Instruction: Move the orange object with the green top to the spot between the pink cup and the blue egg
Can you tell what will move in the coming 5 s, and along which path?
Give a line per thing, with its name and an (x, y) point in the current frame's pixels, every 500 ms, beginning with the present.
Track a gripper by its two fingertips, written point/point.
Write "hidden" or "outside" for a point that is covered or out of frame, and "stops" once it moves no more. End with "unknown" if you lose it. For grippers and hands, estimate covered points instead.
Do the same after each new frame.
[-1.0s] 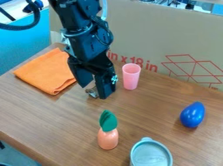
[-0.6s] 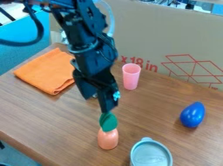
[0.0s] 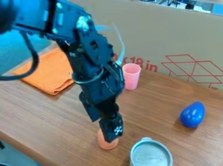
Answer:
orange toy carrot with green top: (108, 131) (111, 128) (127, 111) (142, 95) (158, 79) (163, 85) (165, 89) stops
black robot gripper: (94, 121)/(109, 141) (99, 123)/(112, 142) (116, 108)/(126, 122) (133, 92)/(140, 102) (150, 77)/(155, 81) (156, 84)/(160, 89) (156, 88)/(162, 93) (146, 94)/(155, 103) (131, 103)/(144, 118) (117, 112)/(133, 132) (108, 118)/(126, 141)

